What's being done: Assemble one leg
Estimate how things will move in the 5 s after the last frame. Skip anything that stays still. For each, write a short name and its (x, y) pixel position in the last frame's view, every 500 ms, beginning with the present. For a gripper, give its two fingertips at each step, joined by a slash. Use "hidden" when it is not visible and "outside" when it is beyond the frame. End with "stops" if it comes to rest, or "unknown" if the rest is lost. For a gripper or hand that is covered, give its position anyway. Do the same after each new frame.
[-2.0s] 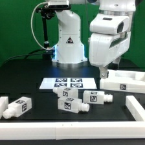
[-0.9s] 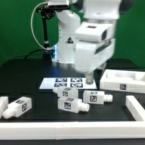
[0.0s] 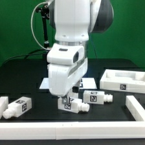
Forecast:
white table leg with tags: (72, 105) (72, 105) (66, 102) (41, 88) (27, 84) (25, 87) (24, 88) stops
white table leg with tags: (97, 97) (97, 97) (97, 97) (97, 97) (97, 97) (97, 97) (97, 97) (97, 97) (97, 97) (97, 97) (95, 93)
gripper: (66, 103)/(74, 93) (67, 109)/(74, 100) (69, 106)/(72, 102) (37, 89)/(40, 85) (21, 88)/(25, 85) (21, 90)/(26, 86) (42, 79)/(54, 72) (58, 86)/(69, 79) (89, 91)/(96, 85) (88, 102)/(95, 95) (90, 100)/(93, 97)

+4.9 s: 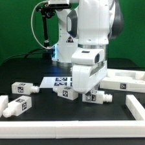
white table leg with tags: (96, 97) (87, 79) (60, 68) (57, 75) (54, 79) (52, 80) (49, 82) hidden hidden hidden hidden
white table leg with tags: (67, 93) (66, 92) (66, 92) (66, 92) (66, 92) (66, 92) (66, 92) (66, 92) (67, 92) (69, 89) (71, 86)
gripper: (90, 100)/(93, 97) (79, 78)/(82, 75) (55, 70)/(59, 68) (52, 79)/(57, 77) (43, 83)/(47, 81) (42, 81)/(54, 76) (53, 79)/(66, 73) (59, 92)/(71, 85) (59, 93)/(65, 89) (70, 83)/(75, 80) (70, 79)/(76, 77)

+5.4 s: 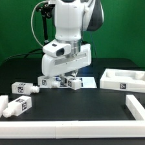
white square tabletop: (126, 81) (126, 81) (126, 81) (126, 81) (126, 81) (126, 81) (127, 80) (129, 80) (117, 62) (112, 57) (98, 61)
gripper: (65, 83)/(71, 81) (66, 83)/(73, 81) (73, 70)/(90, 67) (84, 70)/(102, 69) (88, 71)/(106, 71) (98, 79)/(115, 80) (101, 79)/(111, 80) (105, 79)/(107, 80) (91, 61)/(93, 61) (87, 56)/(88, 56) (67, 65)/(69, 65)

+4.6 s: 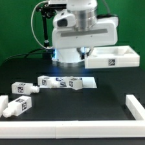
white square tabletop: (111, 57) (95, 62) (94, 73) (94, 80) (96, 87) (99, 100) (104, 109) (105, 110) stops
gripper: (85, 59)/(86, 58) (66, 66)/(68, 65) (65, 69)/(67, 69) (62, 83)/(64, 82) (67, 97)/(69, 96) (68, 107)/(70, 107) (72, 113)/(74, 113) (72, 114)/(74, 114) (61, 110)/(83, 109) (66, 83)/(90, 82) (68, 84)/(91, 82)

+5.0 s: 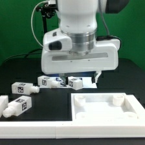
white table leg with tags: (74, 83) (74, 83) (74, 83) (74, 83) (74, 83) (75, 83) (76, 83) (88, 78) (92, 70) (102, 70) (105, 73)
gripper: (68, 84)/(91, 82) (72, 77)/(92, 74) (74, 75)/(92, 72) (72, 77)/(90, 74) (71, 82)/(89, 79) (70, 83)/(86, 79) (73, 83)/(82, 81) (85, 76)/(93, 75) (84, 72)/(92, 70) (99, 69)/(109, 67) (97, 72)/(107, 71)

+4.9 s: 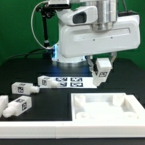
white table leg with tags: (102, 72) (118, 78) (123, 85) (128, 92) (132, 94) (134, 96) (132, 99) (133, 101) stops
gripper: (96, 71)/(106, 69) (114, 76)/(126, 75) (112, 79)/(123, 78) (124, 88)/(136, 87) (130, 93)/(142, 92) (127, 93)/(138, 92) (127, 97)/(138, 96) (127, 98)/(138, 97) (121, 95)/(144, 93) (126, 94)/outside (128, 96)/outside

